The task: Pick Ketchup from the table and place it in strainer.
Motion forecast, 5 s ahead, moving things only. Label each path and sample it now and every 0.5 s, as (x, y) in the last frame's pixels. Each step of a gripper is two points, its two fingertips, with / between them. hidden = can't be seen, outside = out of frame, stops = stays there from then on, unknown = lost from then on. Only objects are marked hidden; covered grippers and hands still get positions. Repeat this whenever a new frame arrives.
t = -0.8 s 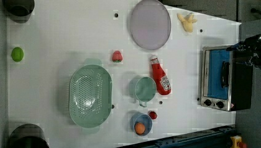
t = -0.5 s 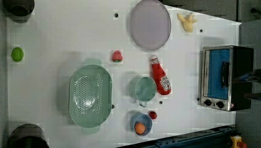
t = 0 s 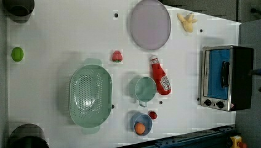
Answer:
red ketchup bottle: (161, 78) (161, 78) (161, 78) (161, 78) (160, 78) (162, 77) (165, 77) (182, 75) (175, 75) (118, 100) (99, 102)
black robot gripper: (249, 73)/(258, 90) (212, 78)/(218, 84) (186, 80)/(190, 80) (172, 81)/(179, 81) (160, 83)/(168, 83) (158, 84)/(167, 83) (161, 84)/(168, 84) (178, 84)/(185, 83) (167, 86)/(177, 87) (111, 111)/(123, 110) (91, 113)/(103, 112)

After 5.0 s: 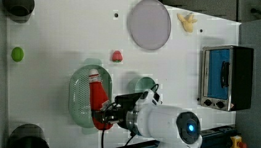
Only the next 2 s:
red ketchup bottle: (99, 103) (89, 99) stops
black robot gripper: (92, 114)/(104, 113) (89, 108)/(100, 107) (131, 91)/(145, 97) (174, 75)/(189, 87) (197, 67)/(212, 82)

